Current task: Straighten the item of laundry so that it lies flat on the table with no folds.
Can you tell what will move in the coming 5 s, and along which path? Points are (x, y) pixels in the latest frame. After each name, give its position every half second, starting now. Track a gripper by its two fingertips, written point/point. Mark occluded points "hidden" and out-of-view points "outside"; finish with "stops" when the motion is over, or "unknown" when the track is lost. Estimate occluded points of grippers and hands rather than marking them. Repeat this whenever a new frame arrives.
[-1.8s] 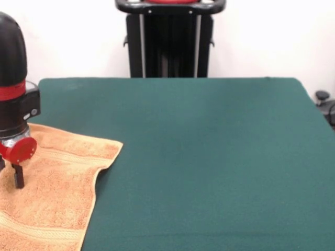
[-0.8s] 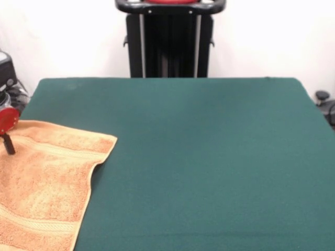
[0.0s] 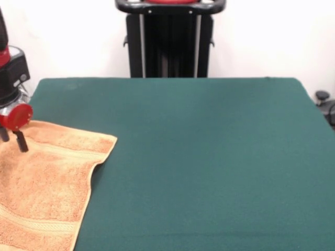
orange towel: (38, 184) (38, 184) (38, 184) (38, 185) (38, 185) (39, 187) (42, 192) (48, 201) (53, 209) (57, 212) (60, 212)
gripper: (20, 151)/(7, 143) (54, 158)/(41, 151) (60, 163)/(48, 157) (55, 162)/(47, 158) (53, 162)/(47, 159) (53, 162)/(47, 159) (59, 168)/(52, 164) (75, 185)/(67, 181) (88, 200)/(79, 196) (93, 206)/(84, 201) (98, 209)/(90, 203)

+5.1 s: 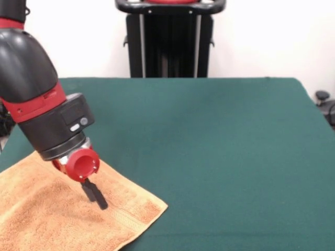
orange towel: (60, 212) (72, 206) (82, 202) (85, 200) stops
gripper: (101, 209)/(93, 203) (130, 205)/(121, 198) (146, 201)/(136, 193) (160, 195)/(151, 187) (195, 183)/(185, 174) (201, 170)/(192, 160) (192, 151)/(184, 141) (173, 142)/(164, 132) (109, 155)/(100, 144) (66, 163)/(58, 151) (56, 176)/(49, 163)

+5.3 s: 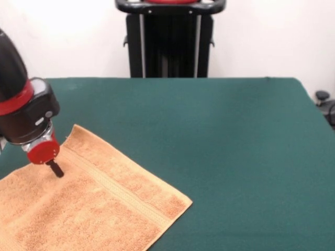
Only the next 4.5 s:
orange towel: (84, 200) (85, 200) (87, 201) (92, 203) (96, 205) (99, 206) (103, 208) (106, 212) stops
gripper: (56, 176)/(49, 164) (57, 175)/(53, 163) (60, 175)/(58, 163) (77, 173)/(74, 162) (85, 173)/(82, 161) (96, 172)/(93, 160) (109, 174)/(105, 162) (120, 185)/(115, 172) (123, 188)/(117, 175) (124, 192)/(121, 185)

